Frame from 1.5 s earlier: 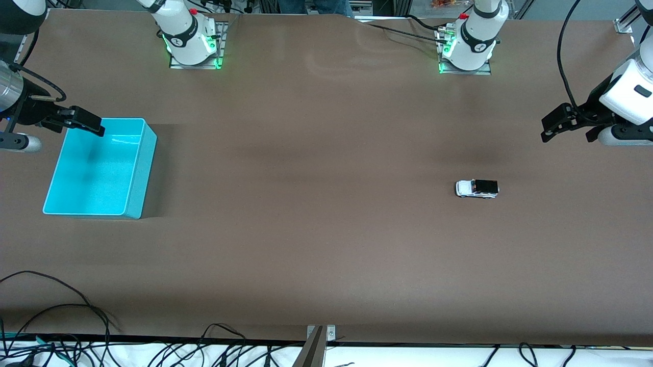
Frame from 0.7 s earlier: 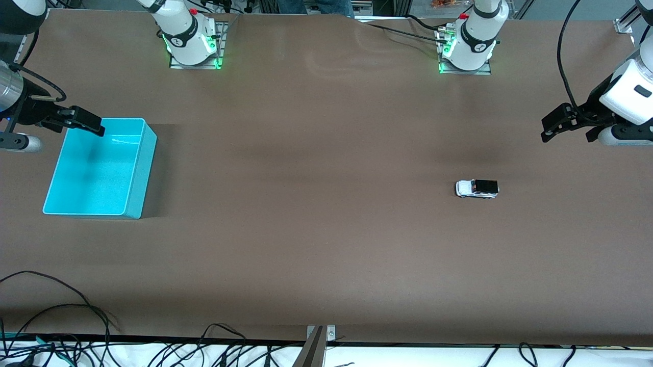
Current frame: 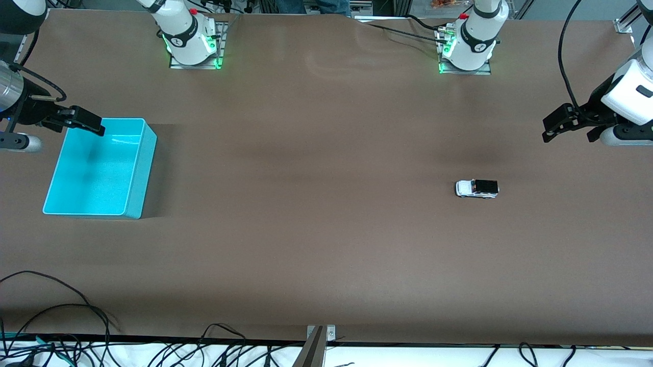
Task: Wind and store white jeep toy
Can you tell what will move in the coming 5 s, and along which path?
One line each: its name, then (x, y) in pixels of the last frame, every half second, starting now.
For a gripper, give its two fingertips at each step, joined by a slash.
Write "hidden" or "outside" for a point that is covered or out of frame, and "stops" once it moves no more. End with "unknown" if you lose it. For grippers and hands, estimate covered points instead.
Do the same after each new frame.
robot's left gripper: (546, 137)/(587, 137) (546, 137)/(587, 137) (546, 138)/(587, 138) (547, 138)/(587, 137) (551, 139)/(592, 137) (545, 139)/(586, 139) (537, 141)/(576, 146) (528, 143)/(563, 158) (513, 154)/(538, 176) (503, 167)/(518, 193) (489, 174)/(497, 200)

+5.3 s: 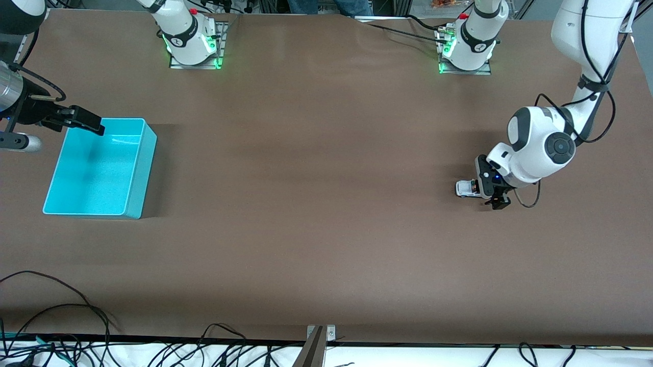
white toy jeep with black roof: (476, 189) (476, 189) (476, 191) (480, 191) (489, 191) (507, 191) (523, 192) (532, 191) (541, 191) (540, 188) (522, 183)
robot's left gripper: (483, 178)/(488, 203) (476, 179)/(479, 203) (474, 185)/(476, 198) (473, 184)/(474, 198) (488, 185)/(489, 198) (516, 186)/(517, 199) (523, 186)/(523, 200) (534, 187)/(535, 200) (543, 186)/(544, 200) (543, 176)/(544, 194) (548, 169)/(550, 193)

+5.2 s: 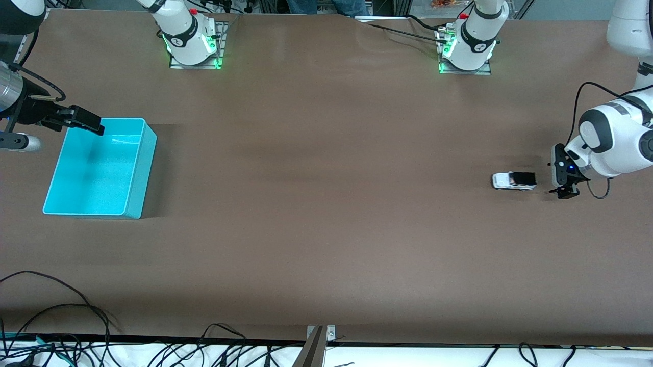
white toy jeep with black roof: (514, 180) (451, 179) (387, 177) (318, 176) (244, 175) (188, 174) (167, 174) stops
robot's left gripper: (552, 166)/(553, 192) (568, 167)/(576, 195) (561, 166)/(583, 193) (537, 153)/(564, 179) (520, 138)/(553, 160) (524, 131)/(563, 150) (550, 119)/(593, 133) (544, 124)/(587, 136) (537, 115)/(579, 128) (537, 117)/(579, 129) (546, 113)/(589, 126)
robot's right gripper: (62, 128)/(100, 131) (62, 128)/(100, 131) (60, 127)/(98, 131) (61, 125)/(99, 129) (64, 120)/(101, 124) (65, 117)/(103, 120) (77, 127)/(112, 113) (105, 151)/(129, 126) (136, 167)/(151, 140) (154, 178)/(162, 152) (160, 183)/(166, 158)

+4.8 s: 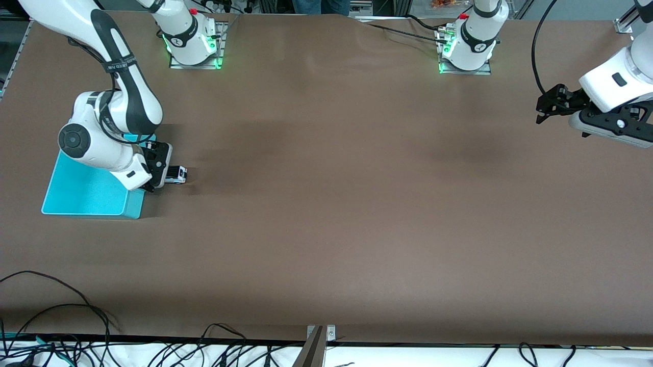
white toy jeep with black roof: (167, 174) (167, 174) (168, 172) (165, 176) (139, 172) (114, 163) (103, 151) (107, 148) (115, 150) stops
robot's left gripper: (540, 119)/(582, 132) (550, 110)/(595, 122) (540, 117)/(582, 130) (535, 116)/(577, 130) (531, 115)/(573, 129) (532, 115)/(574, 129) (539, 115)/(582, 129) (539, 115)/(583, 129) (536, 114)/(579, 129) (544, 114)/(589, 128) (545, 114)/(590, 128)
robot's right gripper: (159, 183)/(166, 157) (161, 180)/(166, 159) (163, 177)/(165, 164) (160, 181)/(162, 168) (137, 186)/(140, 171) (100, 169)/(103, 153) (96, 156)/(98, 142) (102, 154)/(103, 140) (110, 155)/(112, 142) (108, 159)/(111, 138) (88, 165)/(91, 137)

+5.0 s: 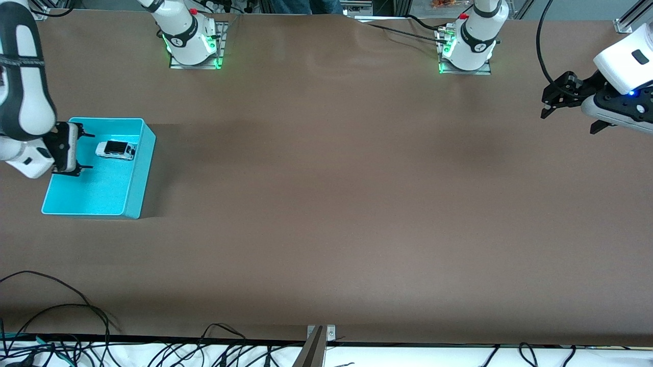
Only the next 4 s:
robot's right gripper: (90, 165)/(92, 137) (66, 162)/(79, 132) (57, 147)/(89, 127) (52, 137)/(90, 131) (47, 132)/(86, 132) (47, 110)/(86, 112) (48, 114)/(87, 116) stops

